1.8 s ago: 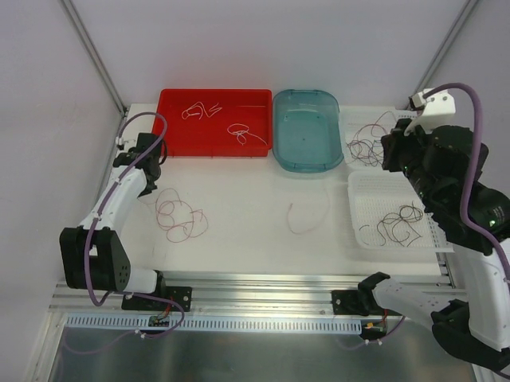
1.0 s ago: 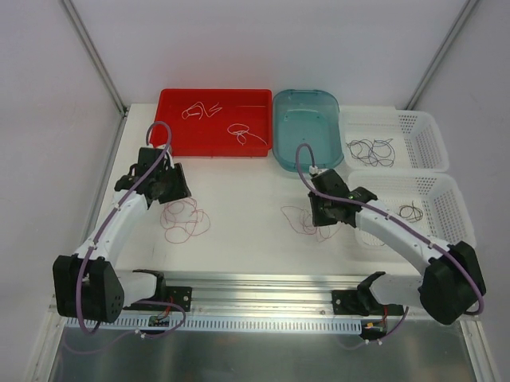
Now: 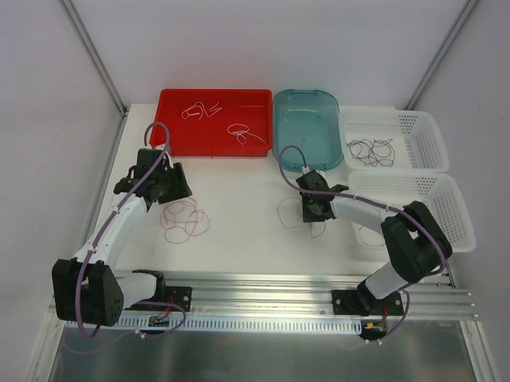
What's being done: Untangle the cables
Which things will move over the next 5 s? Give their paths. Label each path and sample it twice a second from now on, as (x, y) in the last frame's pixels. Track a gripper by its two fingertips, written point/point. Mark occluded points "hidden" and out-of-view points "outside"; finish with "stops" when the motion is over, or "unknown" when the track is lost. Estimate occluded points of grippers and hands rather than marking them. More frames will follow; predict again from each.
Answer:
thin red cable: (303, 217) (299, 200) (308, 138) (308, 136) (308, 143) stops
thin red cable: (185, 220) (185, 220) (185, 220) (185, 220) (185, 220) (185, 220) (186, 221) (191, 223) (233, 225) (265, 226) (264, 227)
thin red cable: (182, 216) (182, 216) (182, 216) (182, 216) (182, 216) (182, 216) (184, 216) (187, 219) (229, 219) (261, 216) (260, 215)
robot's left gripper: (177, 196)/(190, 192) (177, 196)/(190, 192) (177, 196)/(190, 192) (178, 196)/(191, 192) (178, 196)/(191, 192) (177, 198)/(194, 193) (195, 223)/(209, 218) (210, 222)/(212, 221) (261, 209)/(262, 209) (265, 185)/(265, 185) (257, 192)/(258, 192)
robot's right gripper: (307, 219)/(310, 219) (302, 198)/(302, 198) (324, 112)/(324, 112) (312, 122)/(312, 122) (303, 130)/(323, 134) (299, 141)/(326, 142) (292, 202)/(317, 196) (295, 219)/(320, 213) (296, 217)/(321, 211) (299, 214)/(324, 209) (276, 231)/(296, 226)

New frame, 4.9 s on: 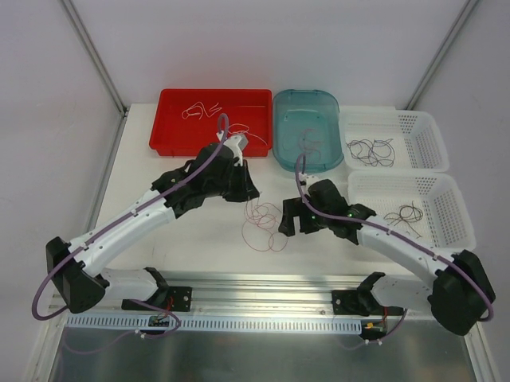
thin red cable: (265, 227) (264, 227) (257, 212) (295, 193) (345, 203) (333, 211) (318, 219) (307, 228) (295, 228) (293, 228) (289, 226)
thin red cable: (261, 216) (257, 214) (229, 202) (191, 201) (153, 227) (161, 218) (201, 192) (199, 206) (202, 210) stops
robot's left gripper: (258, 193)/(259, 193) (254, 190)/(255, 190) (196, 167)/(196, 167) (143, 177)/(143, 177) (126, 198)/(126, 198) (168, 187)/(169, 187) (192, 170)/(192, 169) (197, 201)/(199, 200) (197, 200)/(199, 199) stops
robot's right gripper: (280, 229)/(301, 224) (275, 233)/(285, 230) (296, 224)/(296, 224) (361, 182)/(361, 182) (384, 177)/(384, 177) (351, 178)/(351, 178) (331, 198)/(331, 198) (311, 227)/(313, 227) (295, 233)/(313, 231) (294, 231)/(312, 228) (291, 229)/(304, 226)

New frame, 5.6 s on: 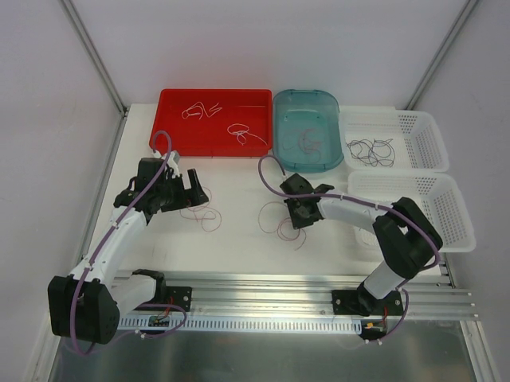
thin red cable: (284, 225) (291, 199) (309, 138) (308, 132) (301, 149) (301, 149) (301, 149) (301, 149) (301, 149) (303, 153) (304, 154)
robot's right gripper: (299, 226)/(299, 226) (308, 167)/(308, 167) (341, 88)/(341, 88) (332, 83)/(332, 83) (317, 139)/(332, 140) (305, 156)/(313, 155) (296, 160)/(301, 159) (297, 160)/(300, 159) (297, 161)/(300, 160) (298, 163)/(303, 161) (302, 161)/(308, 160)

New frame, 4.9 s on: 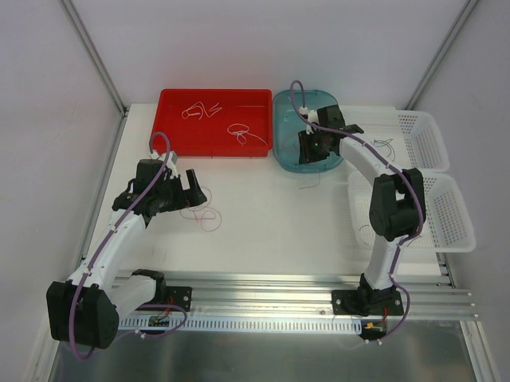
thin red cable: (304, 154) (304, 154) (304, 154) (304, 154) (303, 149) (301, 142) stops
thin red cable: (202, 210) (202, 210) (202, 210) (202, 210) (202, 210) (202, 210) (202, 210) (202, 210) (202, 210) (202, 208) (221, 207)
robot's left gripper: (181, 203)/(206, 198) (181, 203)/(206, 198) (182, 203)/(207, 198) (182, 203)/(207, 198) (182, 203)/(207, 198) (182, 204)/(207, 199) (184, 207)/(208, 201) (194, 220)/(218, 209) (194, 214)/(214, 201) (204, 213)/(205, 213) (234, 205)/(235, 205)
robot's right gripper: (301, 162)/(306, 160) (306, 159)/(312, 157) (307, 162)/(312, 161) (308, 162)/(308, 162) (310, 145)/(310, 145) (308, 113)/(319, 113) (313, 144)/(339, 144) (324, 179)/(351, 178) (325, 209)/(351, 206) (322, 217)/(346, 213) (307, 221)/(328, 217)

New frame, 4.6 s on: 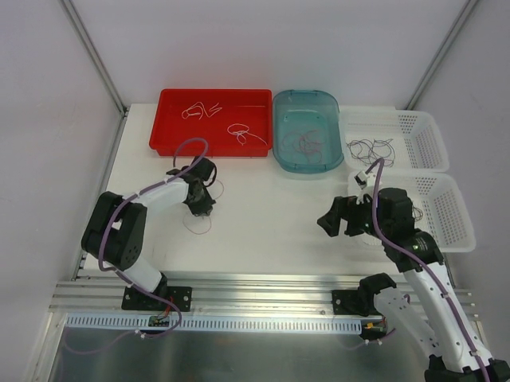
thin red cable: (202, 208) (228, 207) (236, 207) (239, 203) (240, 202) (251, 200) (276, 196) (295, 159) (311, 112) (305, 128) (299, 145)
robot's left gripper: (208, 213)/(208, 213) (244, 205)/(245, 205) (261, 198)/(262, 198) (264, 184)/(265, 184) (268, 179)/(269, 179) (264, 178)/(271, 177) (211, 164)/(239, 156) (173, 174)/(202, 168) (170, 185)/(199, 182) stops
robot's right gripper: (318, 221)/(342, 216) (303, 218)/(323, 216) (282, 215)/(300, 213) (265, 222)/(281, 213) (255, 215)/(270, 206) (257, 203)/(257, 203) (284, 165)/(284, 165) (320, 80)/(320, 80) (325, 76)/(325, 76) (309, 129)/(327, 130) (292, 167)/(311, 170)

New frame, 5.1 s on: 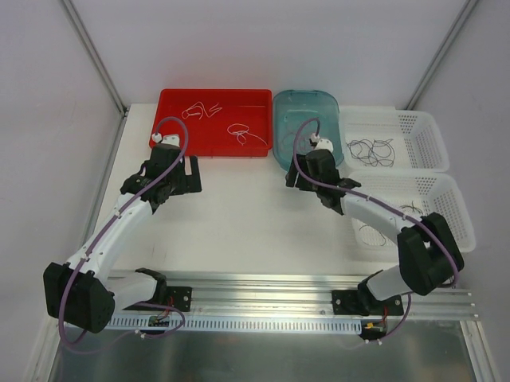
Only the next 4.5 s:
robot's left gripper: (168, 186)/(197, 183) (168, 186)/(197, 183) (168, 186)/(197, 183) (168, 186)/(198, 183) (168, 186)/(197, 183) (168, 186)/(198, 183) (168, 186)/(198, 183) (162, 181)/(193, 178) (107, 202)/(140, 201) (102, 235)/(135, 232)
robot's right gripper: (288, 176)/(306, 178) (287, 174)/(297, 177) (287, 170)/(294, 173) (294, 173)/(294, 173) (294, 173)/(294, 173) (309, 118)/(309, 118) (299, 129)/(324, 134) (365, 126)/(401, 134) (431, 221)/(468, 228) (427, 250)/(464, 256)

